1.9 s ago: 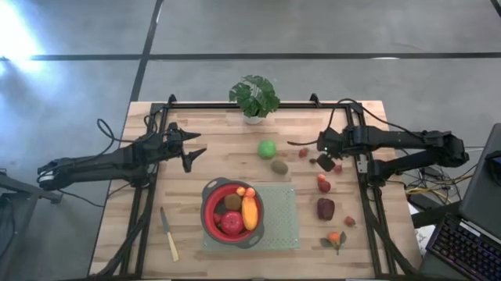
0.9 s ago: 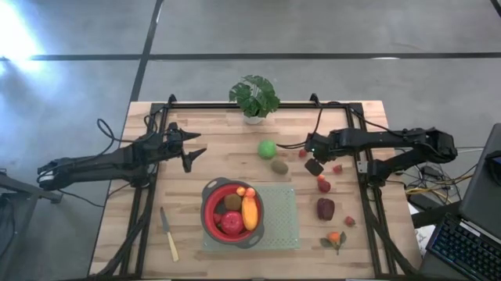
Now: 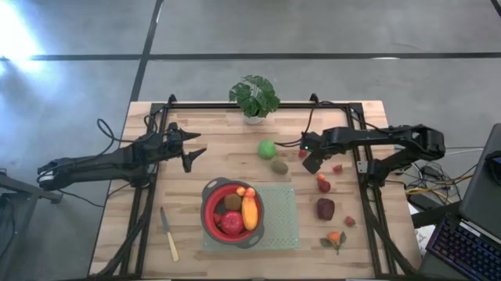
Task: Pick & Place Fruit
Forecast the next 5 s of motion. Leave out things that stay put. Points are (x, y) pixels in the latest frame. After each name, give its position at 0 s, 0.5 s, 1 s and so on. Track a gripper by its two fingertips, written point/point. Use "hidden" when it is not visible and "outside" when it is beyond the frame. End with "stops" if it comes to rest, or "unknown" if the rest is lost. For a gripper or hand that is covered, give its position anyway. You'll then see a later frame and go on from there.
robot's right gripper: (314, 158)/(320, 151) (314, 161)/(319, 154) (311, 164)/(316, 157) (311, 166)/(316, 160) (311, 165)/(313, 162) (309, 166)/(313, 159) (307, 165)/(311, 160) (309, 164)/(310, 161) (305, 156)/(307, 153) (297, 163)/(298, 159) (290, 178)/(289, 173)

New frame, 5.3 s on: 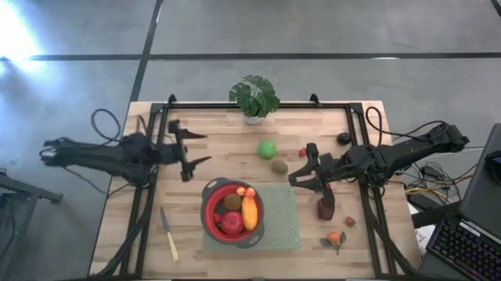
blackberry: (292, 180) (287, 188) (283, 196) (274, 201) (268, 203) (265, 202) (265, 202) (251, 195) hidden hidden hidden
robot's left gripper: (215, 141)/(217, 160) (227, 154)/(232, 167) (246, 173)/(248, 183) (266, 184)/(265, 191) (267, 194)/(266, 200) (268, 200)/(268, 204) (268, 200)/(268, 203) (255, 189)/(256, 192) (228, 178)/(229, 186) (220, 188)/(220, 196) (222, 189)/(221, 197)
robot's right gripper: (291, 184)/(289, 179) (286, 194)/(284, 189) (282, 201)/(280, 195) (274, 206)/(272, 200) (264, 208)/(262, 202) (263, 206)/(261, 200) (263, 207)/(261, 201) (276, 200)/(272, 185) (292, 168)/(294, 154) (293, 161)/(295, 150) (293, 160)/(295, 151)

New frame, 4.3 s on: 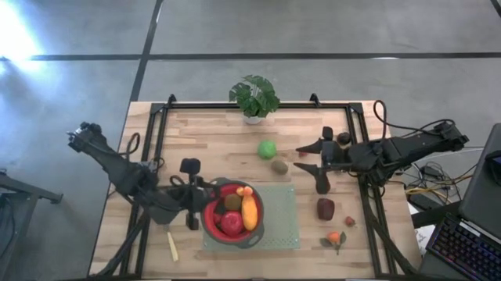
robot's left gripper: (221, 187)/(221, 195) (221, 188)/(220, 196) (223, 188)/(222, 198) (225, 184)/(223, 199) (223, 177)/(222, 192) (216, 165)/(217, 182) (210, 157)/(212, 173) (205, 148)/(208, 165) stops
robot's right gripper: (294, 163)/(296, 151) (293, 160)/(295, 150) (293, 161)/(295, 150) (278, 177)/(278, 167) (296, 166)/(297, 164) (321, 144)/(322, 143) (312, 137)/(314, 134) (306, 146)/(311, 138) (303, 150)/(309, 141) (300, 153)/(307, 144) (299, 157)/(305, 148)

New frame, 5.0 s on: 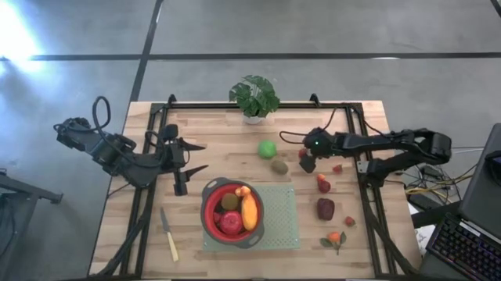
red strawberry: (303, 153) (301, 154) (302, 153) (304, 149) (304, 151) (303, 171) (301, 190) (282, 201) (269, 205) stops
robot's left gripper: (205, 148)/(208, 165) (205, 148)/(209, 165) (205, 148)/(209, 165) (207, 152)/(210, 168) (216, 155)/(217, 171) (235, 163)/(235, 173) (254, 186)/(252, 190) (257, 189)/(255, 194) (263, 201)/(261, 206) (266, 201)/(263, 205) (270, 198)/(268, 202)
robot's right gripper: (299, 157)/(305, 148) (296, 158)/(302, 149) (298, 156)/(301, 151) (299, 151)/(302, 145) (300, 153)/(302, 147) (304, 178)/(302, 171) (298, 196)/(295, 188) (279, 208)/(276, 199) (267, 211)/(264, 202) (264, 211)/(261, 200) (263, 210)/(259, 199)

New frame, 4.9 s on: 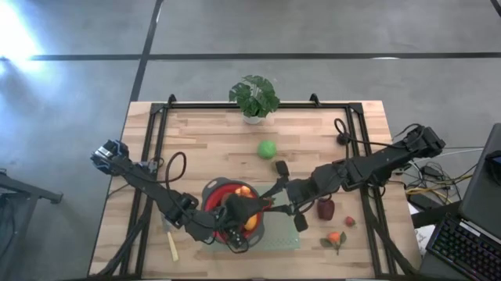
red strawberry: (267, 203) (267, 203) (267, 203) (254, 203) (223, 192) (214, 191) hidden hidden hidden (219, 210) (218, 211)
robot's left gripper: (270, 201)/(267, 205) (271, 196)/(269, 199) (272, 198)/(270, 201) (260, 196)/(260, 200) (228, 182)/(229, 192) (217, 185)/(217, 196) (219, 193)/(218, 204) (219, 194)/(218, 205) (220, 192)/(218, 207) (219, 189)/(216, 205) (217, 177)/(215, 194)
robot's right gripper: (262, 209)/(260, 199) (262, 209)/(260, 199) (262, 208)/(259, 198) (272, 208)/(267, 189) (286, 172)/(290, 156) (288, 161)/(292, 148) (288, 163)/(293, 148) (288, 163)/(292, 150) (288, 163)/(293, 150) (305, 153)/(312, 142) (324, 150)/(333, 142)

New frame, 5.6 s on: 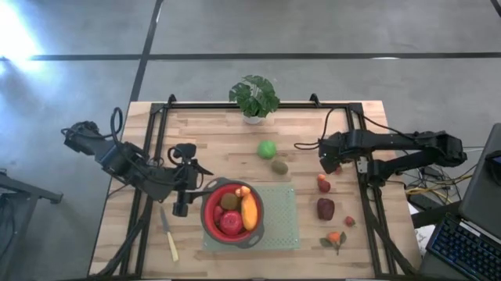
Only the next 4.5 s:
small red strawberry: (337, 169) (337, 169) hidden hidden hidden hidden hidden (296, 164) (288, 172) (288, 186)
robot's left gripper: (213, 174)/(212, 190) (213, 174)/(212, 191) (213, 174)/(212, 191) (213, 174)/(212, 191) (214, 174)/(212, 191) (214, 174)/(212, 191) (218, 178)/(215, 194) (225, 170)/(224, 184) (237, 185)/(237, 195) (256, 187)/(254, 195)
robot's right gripper: (335, 160)/(346, 154) (334, 166)/(344, 162) (331, 171)/(342, 166) (332, 172)/(338, 169) (330, 171)/(336, 167) (319, 156)/(324, 152) (303, 156)/(307, 151) (294, 165)/(296, 158) (285, 174)/(287, 167) (284, 191)/(282, 182)

